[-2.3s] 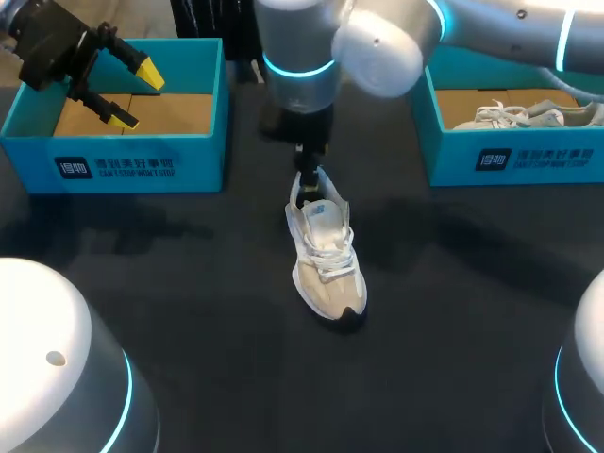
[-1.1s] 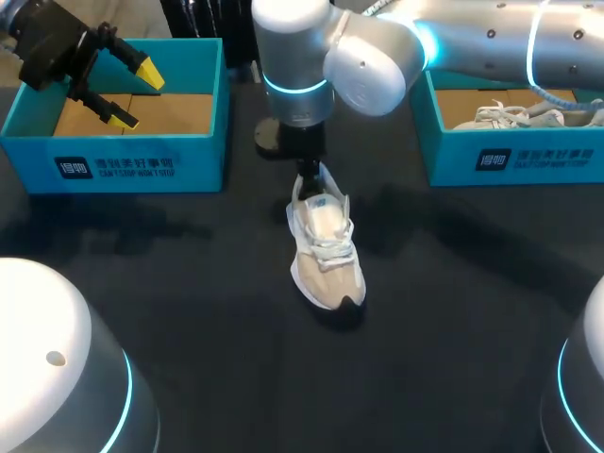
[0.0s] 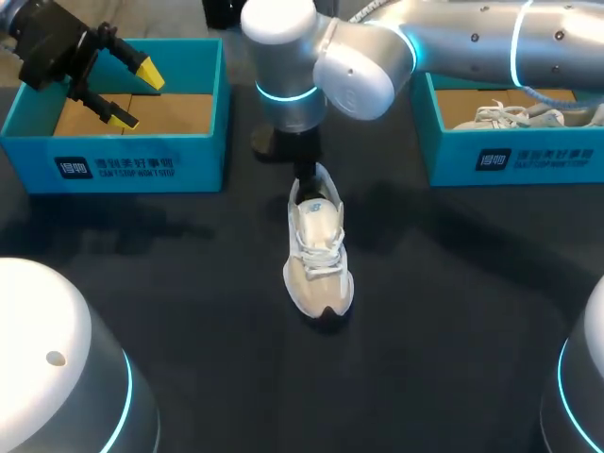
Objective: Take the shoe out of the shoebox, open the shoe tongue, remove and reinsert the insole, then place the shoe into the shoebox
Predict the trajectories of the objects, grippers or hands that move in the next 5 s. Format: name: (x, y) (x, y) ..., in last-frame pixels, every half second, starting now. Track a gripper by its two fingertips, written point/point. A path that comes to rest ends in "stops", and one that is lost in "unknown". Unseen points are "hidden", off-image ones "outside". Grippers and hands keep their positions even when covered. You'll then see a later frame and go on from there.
beige and white sneaker: (318, 245) (309, 240) (301, 233) (301, 224) (301, 221) (328, 182) (357, 144) (363, 138) (394, 118) (434, 94) (474, 70)
robot's right gripper: (312, 196)/(311, 176) (316, 189)/(316, 183) (308, 178)/(309, 172) (305, 159)/(305, 152) (306, 159)/(306, 152) (317, 132)/(316, 125) (345, 82)/(343, 76) (347, 79)/(345, 72) (369, 68)/(367, 62) (442, 29)/(440, 24) (486, 10)/(484, 4)

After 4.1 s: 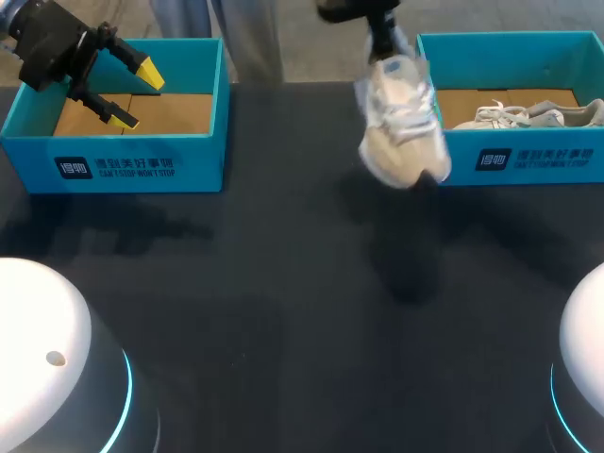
beige and white sneaker: (402, 113) (442, 89) (482, 65) (519, 44) (549, 40) (560, 36) (545, 29) (528, 24) (526, 21) (525, 21) (528, 34)
robot's right gripper: (385, 59)/(383, 52) (455, 24)/(453, 18) (489, 8)/(487, 3) (489, 7)/(487, 1) (532, 0)/outside (567, 0)/outside (586, 6)/(590, 1) (593, 11)/(600, 7) (595, 13)/(602, 10) (597, 14)/outside (601, 33)/outside

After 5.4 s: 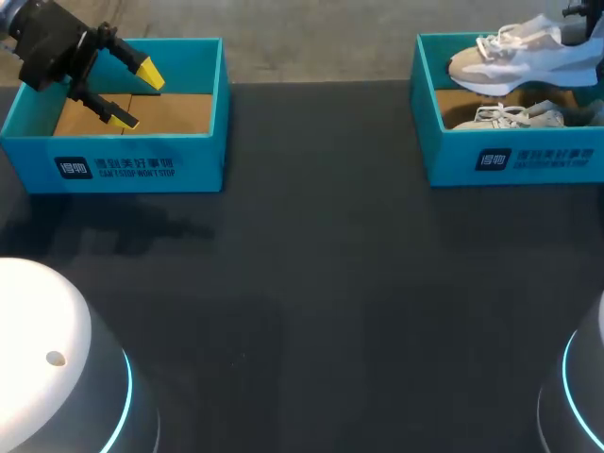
beige and white sneaker: (529, 57) (528, 70) (527, 76) (531, 63) (532, 54) (528, 50) (526, 62) (522, 76) (517, 84) stops
robot's right gripper: (602, 52)/outside (600, 66)/outside (598, 74)/outside (602, 62)/outside outside (600, 43)/outside (594, 58)/(601, 56) (589, 71)/(597, 70) (583, 81)/(591, 80) (579, 88)/(586, 87) (562, 82)/(596, 75)

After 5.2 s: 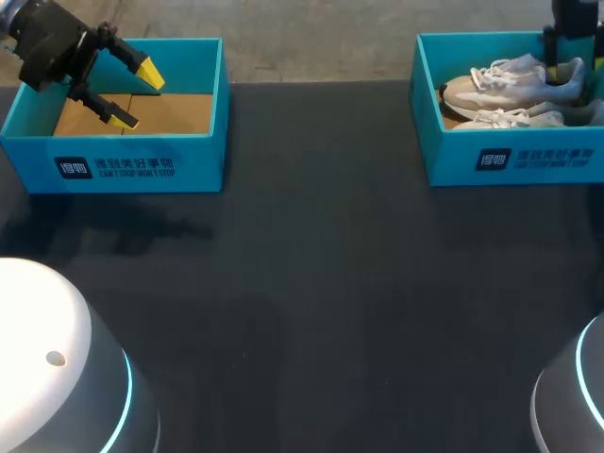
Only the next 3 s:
robot's left gripper: (159, 88)/(137, 125) (168, 71)/(144, 112) (186, 41)/(161, 90) (181, 36)/(167, 87) (186, 49)/(187, 92) (197, 73)/(214, 99) (201, 82)/(236, 88)
robot's right gripper: (558, 76)/(594, 69) (551, 71)/(588, 64) (549, 72)/(589, 66) (545, 78)/(587, 71) (553, 86)/(595, 78) (564, 103)/outside (557, 108)/outside

